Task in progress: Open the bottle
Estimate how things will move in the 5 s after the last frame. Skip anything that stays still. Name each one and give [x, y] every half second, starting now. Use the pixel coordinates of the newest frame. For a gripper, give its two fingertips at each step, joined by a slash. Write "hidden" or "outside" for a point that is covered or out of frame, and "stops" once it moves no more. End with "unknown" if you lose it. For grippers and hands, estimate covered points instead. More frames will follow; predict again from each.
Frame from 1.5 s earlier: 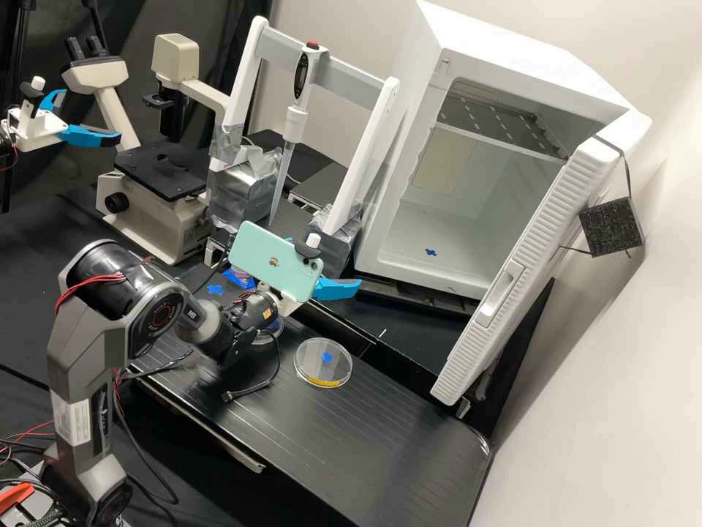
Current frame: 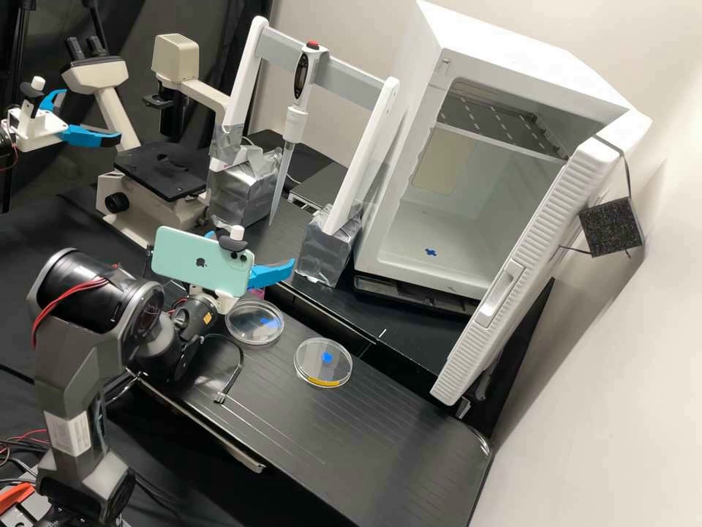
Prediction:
robot's right gripper: [292, 260]/[220, 234] [265, 248]/[254, 244] [261, 247]/[250, 243] [261, 247]/[250, 243] [261, 247]/[250, 243] [261, 247]/[250, 243] [260, 238]/[248, 234] [249, 242]/[237, 238] [230, 264]/[217, 260] [267, 286]/[176, 259] [266, 266]/[170, 241]

